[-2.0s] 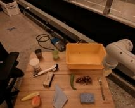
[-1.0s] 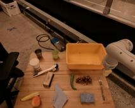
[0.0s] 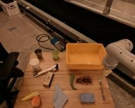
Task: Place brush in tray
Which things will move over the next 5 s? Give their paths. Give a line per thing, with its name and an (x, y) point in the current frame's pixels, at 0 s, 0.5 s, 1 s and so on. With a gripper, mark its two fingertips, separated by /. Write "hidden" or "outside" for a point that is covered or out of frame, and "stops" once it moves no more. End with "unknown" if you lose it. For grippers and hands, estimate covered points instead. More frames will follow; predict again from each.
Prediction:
robot's right gripper: (104, 77)/(101, 64) (105, 76)/(101, 64) (96, 70)/(92, 58) (82, 67)/(76, 55) (81, 68)/(75, 56) (75, 66)/(69, 54) (65, 65)/(59, 55) (58, 66)/(52, 57) (55, 67)/(48, 58) (54, 69)/(47, 60) (52, 70)/(46, 61)

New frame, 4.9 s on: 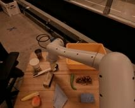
white dish brush: (47, 70) (47, 70) (47, 70) (47, 70) (48, 70) (48, 66) (49, 60) (54, 51) (64, 46) (70, 46) (73, 46)
robot's right gripper: (52, 70)/(46, 61) (49, 71)/(43, 62) (46, 72)/(41, 64) (46, 74)/(42, 69) (45, 72)/(45, 72) (46, 68)/(45, 67) (47, 62)/(47, 61) (52, 51)/(52, 50) (64, 47)/(63, 46) (70, 47)/(70, 47) (70, 48)/(70, 47)

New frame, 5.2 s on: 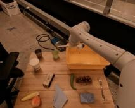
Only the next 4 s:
white dish brush: (73, 46) (80, 49) (83, 50) (85, 50) (86, 51) (87, 53) (87, 55) (88, 57) (87, 59)
robot's right gripper: (70, 48)/(70, 47) (77, 49)/(77, 48) (81, 50)/(81, 50) (83, 51)/(83, 50) (83, 51)/(83, 50) (84, 53)/(84, 52) (85, 55)/(85, 54) (85, 59)/(86, 54) (84, 61)/(87, 51)

